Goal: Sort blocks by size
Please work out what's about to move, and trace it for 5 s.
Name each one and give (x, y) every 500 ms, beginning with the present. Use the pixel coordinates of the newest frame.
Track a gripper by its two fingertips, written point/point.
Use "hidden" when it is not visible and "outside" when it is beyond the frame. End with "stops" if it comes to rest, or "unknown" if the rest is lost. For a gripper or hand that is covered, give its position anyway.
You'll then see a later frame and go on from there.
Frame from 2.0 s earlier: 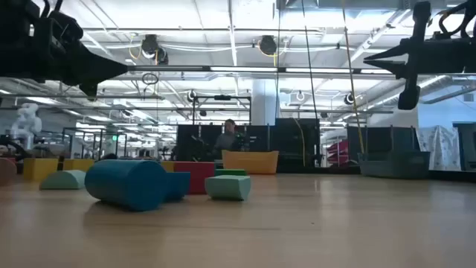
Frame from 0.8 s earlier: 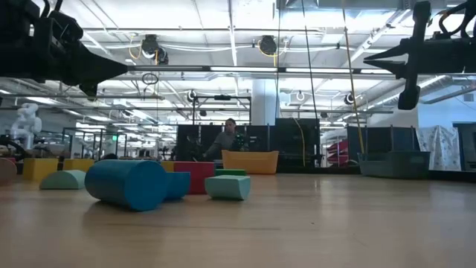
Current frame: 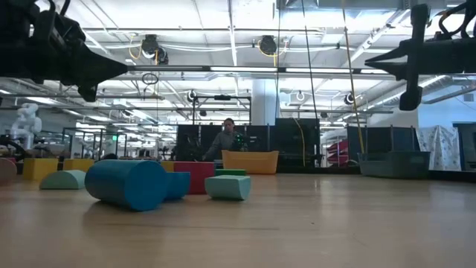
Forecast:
small yellow block: (79, 168) (79, 168) (79, 168) (79, 168) (79, 168) (79, 168) (79, 168) (81, 165) (90, 165) (95, 165) hidden
robot's left gripper: (127, 70)/(127, 70) (126, 70)/(126, 70) (121, 90)/(118, 83) (120, 100)/(119, 89) (91, 105)/(92, 97) (83, 138)/(86, 134) (76, 153)/(82, 153) (74, 167)/(79, 169) (88, 166)/(91, 167) (96, 159)/(99, 162) (90, 172)/(92, 180)
robot's right gripper: (365, 62)/(365, 62) (366, 65)/(366, 65) (366, 69)/(366, 69) (352, 81)/(352, 81) (344, 87)/(345, 93) (337, 92)/(339, 105) (335, 95)/(338, 109) stops

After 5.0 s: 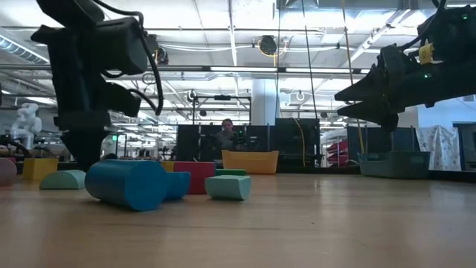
small yellow block: hidden hidden (144, 134) (201, 124) (236, 138) (238, 153) hidden hidden hidden hidden hidden
robot's left gripper: (90, 172)/(92, 180) (90, 173)/(91, 175) (140, 138)/(142, 138) (199, 129)/(203, 129) (233, 141)/(238, 141) (233, 147)/(240, 148) (221, 138)/(228, 138) (179, 116)/(181, 115) (97, 131)/(104, 131) (55, 149)/(61, 152) (38, 152)/(51, 158)
robot's right gripper: (334, 98)/(337, 111) (334, 97)/(337, 112) (333, 106)/(337, 121) (313, 104)/(318, 118) (306, 100)/(312, 112) (307, 103)/(313, 115) (307, 103)/(313, 115) (308, 107)/(314, 118) (308, 107)/(315, 118) (308, 107)/(315, 118) (309, 111)/(316, 121)

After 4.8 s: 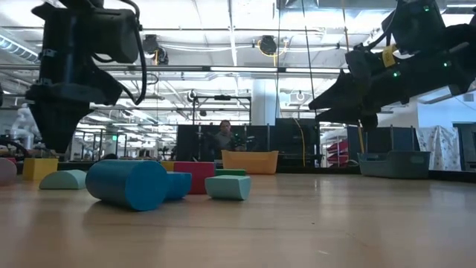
yellow cube block: (40, 169) (36, 169) (44, 167) (82, 156) (156, 143) (210, 137) (237, 141) (244, 147) hidden hidden hidden
robot's left gripper: (49, 148)/(58, 152) (27, 160)/(40, 168) (27, 168)/(35, 172) (77, 157)/(83, 157) (157, 145)/(164, 144) (210, 136)/(215, 136) (237, 141)/(242, 142) (243, 147)/(248, 148) (243, 147)/(248, 148) (235, 145)/(243, 148) (209, 124)/(209, 126)

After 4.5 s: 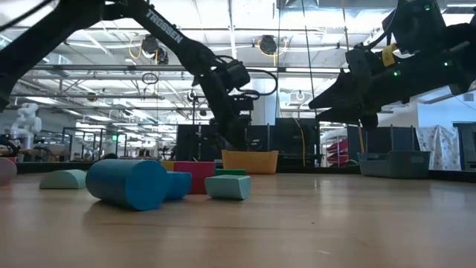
robot's left gripper: (235, 145)/(243, 148) (209, 124)/(209, 126) (156, 126)/(149, 124) (86, 125)/(71, 123) (33, 134)/(6, 133) (31, 139)/(3, 141) (21, 151)/outside (12, 156)/outside (0, 160)/outside outside (38, 153)/(27, 157)
robot's right gripper: (308, 107)/(315, 118) (308, 107)/(315, 118) (310, 109)/(316, 121) (312, 111)/(319, 123) (312, 111)/(319, 123) (314, 113)/(320, 124) stops

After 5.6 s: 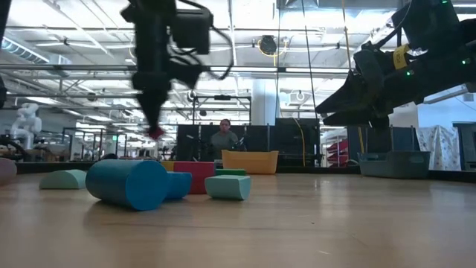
small red block: (155, 132) (221, 127) (239, 144) hidden hidden hidden hidden hidden hidden hidden hidden
robot's left gripper: (155, 133)/(154, 135) (221, 127)/(225, 127) (236, 145)/(242, 145) (239, 144)/(248, 145) (230, 122)/(236, 121) (204, 128)/(201, 125) (177, 153)/(163, 151) (174, 164)/(163, 166) (175, 182)/(166, 184) (182, 180)/(177, 181) (215, 154)/(214, 155)

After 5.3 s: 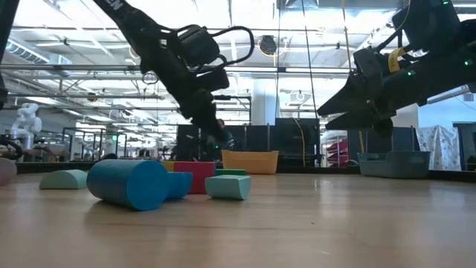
small dark blue block: (224, 137) (225, 138) (233, 137) (241, 140) (244, 144) hidden hidden hidden hidden hidden hidden
robot's left gripper: (224, 140)/(225, 141) (222, 137)/(224, 138) (229, 135)/(231, 136) (242, 142)/(246, 143) (243, 145)/(248, 147) (237, 142)/(242, 144) (219, 122)/(221, 121) (172, 137)/(170, 136) (148, 153)/(142, 152) (134, 149)/(121, 148) (134, 148)/(121, 150)

